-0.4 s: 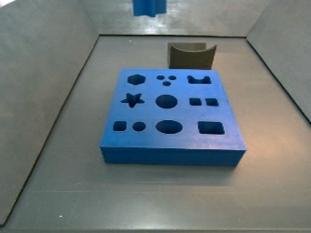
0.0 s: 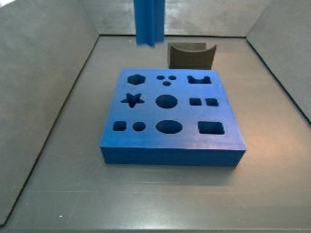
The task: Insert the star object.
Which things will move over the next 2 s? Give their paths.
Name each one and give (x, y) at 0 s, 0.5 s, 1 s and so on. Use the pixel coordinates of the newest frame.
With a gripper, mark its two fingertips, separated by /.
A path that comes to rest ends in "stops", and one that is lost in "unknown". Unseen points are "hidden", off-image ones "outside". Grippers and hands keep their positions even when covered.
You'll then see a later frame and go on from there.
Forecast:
blue star-shaped peg: (150, 15) (151, 47) (144, 57) (137, 67) (130, 77)
robot gripper: outside (136, 41)/(167, 45) (130, 51)/(160, 54) (123, 60)/(152, 64) (117, 70)/(145, 73)

